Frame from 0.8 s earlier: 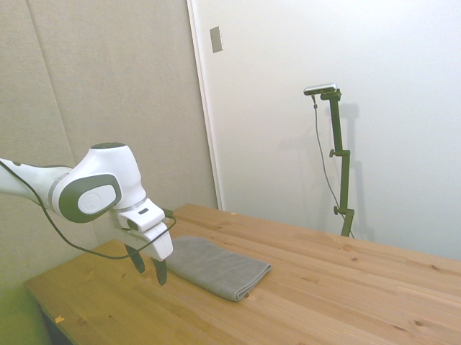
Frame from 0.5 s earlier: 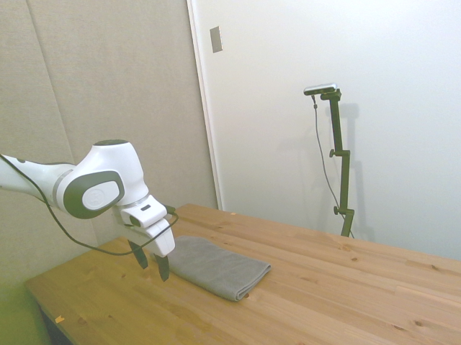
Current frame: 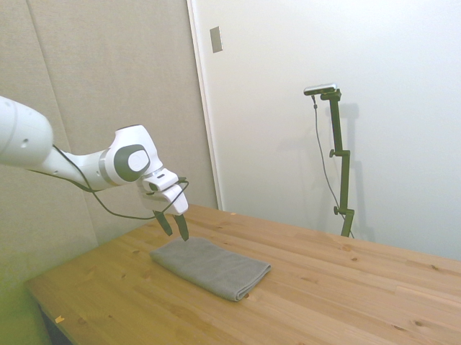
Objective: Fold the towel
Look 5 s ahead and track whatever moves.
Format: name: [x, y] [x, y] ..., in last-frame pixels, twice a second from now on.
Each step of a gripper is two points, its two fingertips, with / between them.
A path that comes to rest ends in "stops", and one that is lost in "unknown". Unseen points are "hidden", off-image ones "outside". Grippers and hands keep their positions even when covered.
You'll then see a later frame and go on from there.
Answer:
gray towel: [212, 267] [212, 267] [212, 267] [212, 267] [212, 267] [212, 266] [211, 265] [210, 262] [211, 257] [219, 253] [226, 257]
gripper: [186, 238]/[171, 233] [176, 223]/[166, 226] [173, 230]/[166, 236] [170, 233]/[164, 241] [178, 236]/[173, 244] [180, 240]/[175, 247] [179, 241]/[176, 245] [179, 237]/[178, 238] [187, 221]/[187, 221] [205, 215]/[205, 215] [224, 230]/[224, 229]

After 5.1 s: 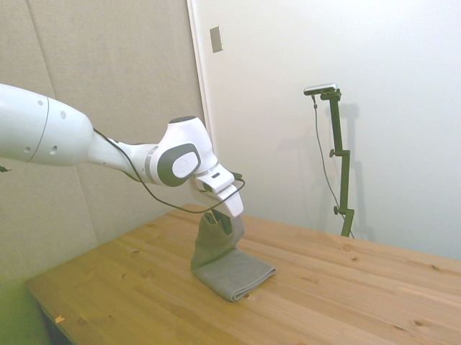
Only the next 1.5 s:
gray towel: [228, 258] [236, 262] stops
gripper: [228, 232]/[228, 231] [241, 242]/[241, 241] [243, 240]/[243, 240] [245, 239]/[241, 237]

